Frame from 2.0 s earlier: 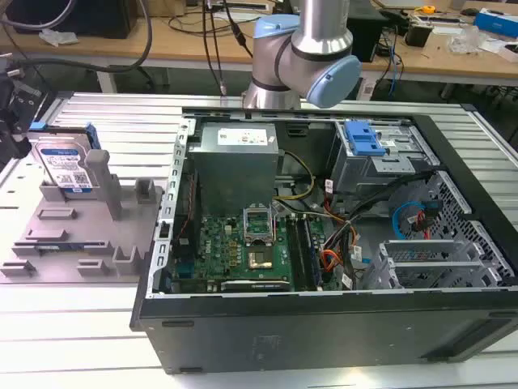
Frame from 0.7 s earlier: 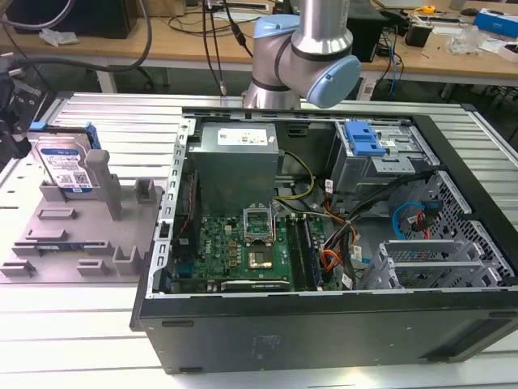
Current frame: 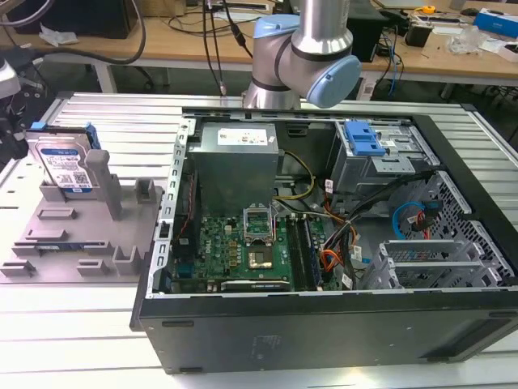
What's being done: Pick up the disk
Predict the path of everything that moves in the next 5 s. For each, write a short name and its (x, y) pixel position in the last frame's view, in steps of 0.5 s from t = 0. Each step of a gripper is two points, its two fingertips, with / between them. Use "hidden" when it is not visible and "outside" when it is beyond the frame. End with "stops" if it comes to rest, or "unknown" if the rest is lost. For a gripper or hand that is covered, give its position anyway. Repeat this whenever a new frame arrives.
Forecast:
black two-finger gripper: (23, 154)/(16, 148) (26, 155)/(13, 152) (32, 153)/(8, 155) (40, 150)/(2, 156) (42, 149)/(1, 159) (42, 148)/(3, 164) (40, 147)/(5, 168) (38, 147)/(8, 169) (36, 146)/(10, 169) stops

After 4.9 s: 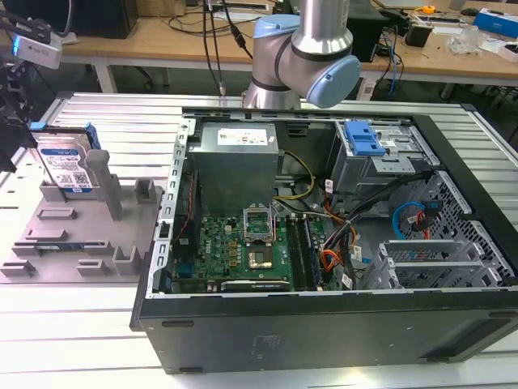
black two-finger gripper: (34, 146)/(13, 170) (39, 138)/(19, 161) (46, 124)/(27, 145) (52, 113)/(34, 131) (45, 113)/(28, 131) (42, 114)/(25, 132) (41, 116)/(24, 134) (43, 118)/(27, 136) (44, 119)/(29, 139) (45, 121)/(30, 141) (46, 123)/(32, 143)

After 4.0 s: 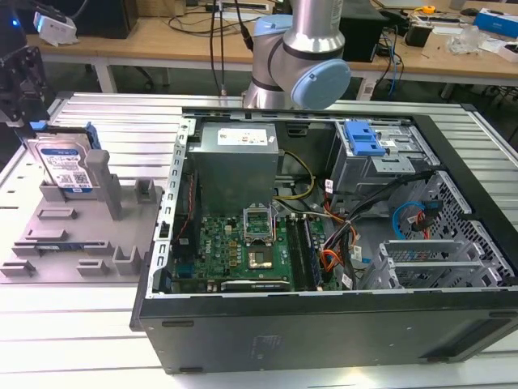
black two-finger gripper: (44, 119)/(29, 139) (45, 121)/(30, 141) (46, 123)/(32, 143) (47, 125)/(33, 145) (48, 127)/(34, 147) (49, 128)/(36, 149) (50, 130)/(36, 151) (50, 131)/(36, 152) stops

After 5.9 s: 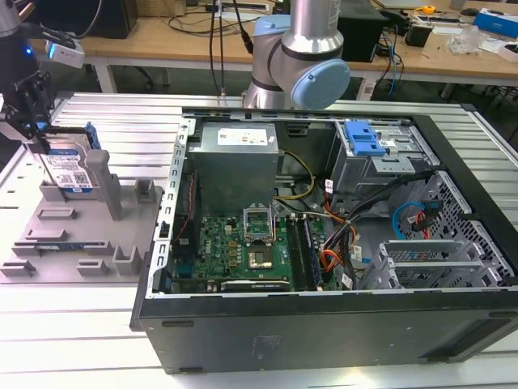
hard disk in blue caddy: (67, 160) (67, 160) (67, 160) (67, 159) (66, 157) (64, 151) (59, 143) (52, 129) (41, 106) (32, 86) (24, 66)
black two-finger gripper: (47, 142)/(41, 153) (47, 142)/(41, 153) (47, 142)/(41, 153) (46, 141)/(41, 152) (45, 138)/(39, 150) (41, 132)/(36, 143) (36, 122)/(30, 133) (27, 105)/(21, 116) (12, 77)/(6, 88) outside outside

